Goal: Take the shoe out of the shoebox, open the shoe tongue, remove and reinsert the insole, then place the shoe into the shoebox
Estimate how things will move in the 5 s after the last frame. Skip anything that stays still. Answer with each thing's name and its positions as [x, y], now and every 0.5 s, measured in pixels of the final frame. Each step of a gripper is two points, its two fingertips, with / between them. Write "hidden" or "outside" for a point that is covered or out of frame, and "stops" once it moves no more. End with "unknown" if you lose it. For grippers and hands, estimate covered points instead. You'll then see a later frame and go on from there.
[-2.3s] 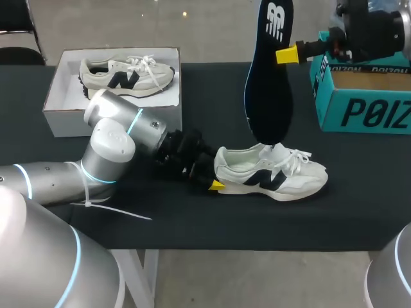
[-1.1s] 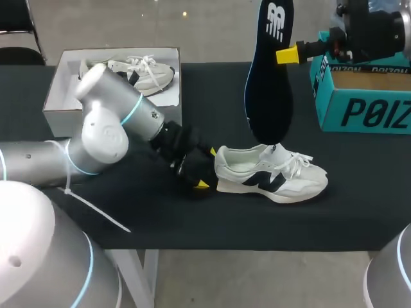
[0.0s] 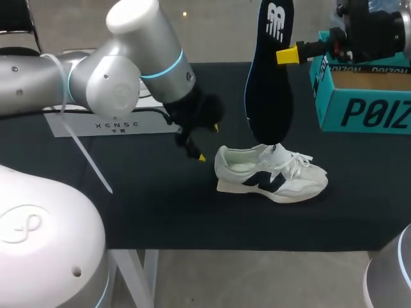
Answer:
black and blue insole: [270, 71] [277, 74] stops
robot's left gripper: [213, 134]/[202, 160] [215, 133]/[205, 159] [216, 132]/[205, 159] [240, 121]/[230, 149] [250, 134]/[242, 160] [253, 150]/[248, 167] [252, 161]/[252, 162] [252, 155]/[251, 156] [262, 144]/[262, 145] [273, 144]/[272, 144] [278, 157]/[277, 157]
robot's right gripper: [277, 58]/[277, 58] [282, 59]/[282, 59] [286, 63]/[286, 62] stops

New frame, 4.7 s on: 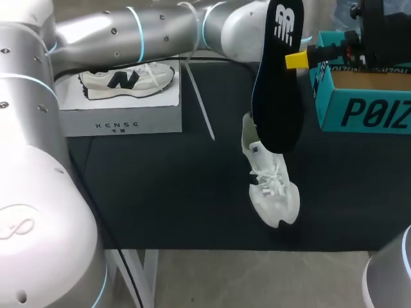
white sneaker: [270, 169] [272, 175] [275, 181] stops
robot's left gripper: [276, 149]/[275, 149] [282, 160]/[281, 160] [290, 165]/[285, 165] [307, 133]/[280, 142] [278, 103]/[252, 122] [242, 107]/[222, 132] [235, 107]/[223, 137] [236, 100]/[224, 131] [240, 117]/[234, 142] [265, 112]/[261, 139] [277, 113]/[273, 139]

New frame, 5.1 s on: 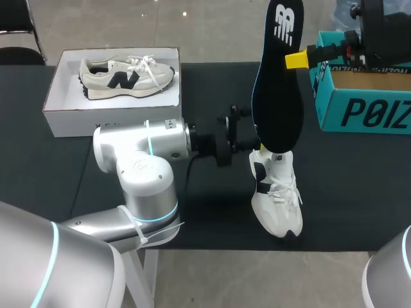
black and blue insole: [279, 76] [279, 76] [279, 76] [311, 97] [337, 115] [335, 116] [325, 115] [302, 110] [290, 111] [282, 114] [281, 113]
robot's left gripper: [277, 112]/[274, 138] [271, 107]/[268, 133] [266, 105]/[261, 131] [266, 105]/[261, 131] [266, 105]/[261, 131] [266, 105]/[261, 131] [266, 104]/[261, 131] [266, 104]/[262, 130] [269, 104]/[266, 131] [271, 104]/[269, 131] [273, 115]/[272, 122]
robot's right gripper: [286, 62]/[286, 62] [286, 62]/[286, 62] [286, 62]/[286, 62] [305, 70]/[305, 70] [347, 106]/[348, 106] [343, 113]/[343, 113] [333, 99]/[333, 99] [303, 93]/[303, 93] [290, 94]/[290, 94] [281, 97]/[281, 97] [280, 99]/[280, 99]

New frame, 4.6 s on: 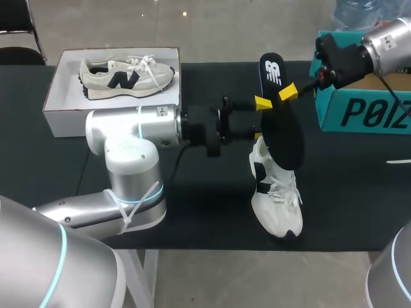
black and blue insole: [280, 114] [281, 113] [281, 113] [279, 114] [278, 116] [276, 116] [273, 117] [269, 116] [263, 106] [256, 97] [259, 94]
robot's left gripper: [271, 106]/[269, 129] [273, 116]/[273, 120] [274, 117]/[274, 118] [269, 120]/[269, 121] [268, 114]/[268, 115] [269, 112]/[268, 113] [263, 114]/[262, 115] [261, 116]/[261, 117] [255, 106]/[254, 107] [247, 98]/[246, 99] [253, 96]/[252, 97]
robot's right gripper: [281, 97]/[281, 98] [280, 99]/[280, 99] [283, 93]/[283, 95] [321, 89]/[323, 93] [343, 88]/[353, 78] [354, 89]/[367, 74] stops

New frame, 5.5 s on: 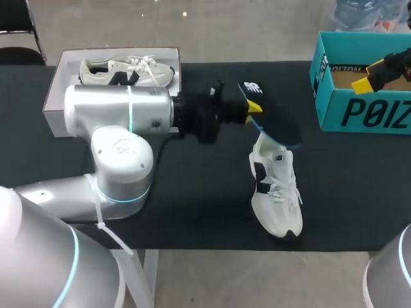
black and blue insole: [271, 116] [265, 117] [265, 109] [263, 94] [259, 94] [257, 96] [259, 101] [261, 105] stops
robot's left gripper: [260, 111]/[260, 113] [254, 115]/[254, 117] [255, 112]/[256, 114] [254, 96]/[254, 98] [249, 95]/[249, 95] [248, 93]/[248, 93] [251, 97]/[251, 96] [255, 99]/[255, 98] stops
robot's right gripper: [354, 90]/[367, 75] [354, 90]/[367, 75] [354, 90]/[367, 75] [354, 89]/[367, 75] [354, 89]/[367, 75] [354, 90]/[367, 75] [354, 89]/[367, 75] [354, 89]/[367, 75] [354, 89]/[367, 75] [325, 96]/[338, 79] [347, 95]/[366, 80]

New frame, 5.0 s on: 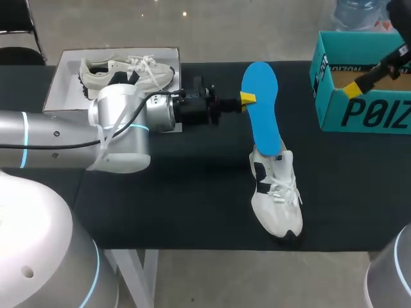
black and blue insole: [262, 107] [263, 103] [262, 97] [257, 82] [255, 73] [255, 73] [255, 75] [254, 78] [255, 80] [255, 84] [253, 86]
robot's left gripper: [255, 100]/[255, 99] [255, 100]/[255, 99] [255, 91]/[255, 90] [248, 83]/[248, 83] [248, 77]/[248, 78] [247, 77]/[248, 78] [244, 78]/[244, 80] stops

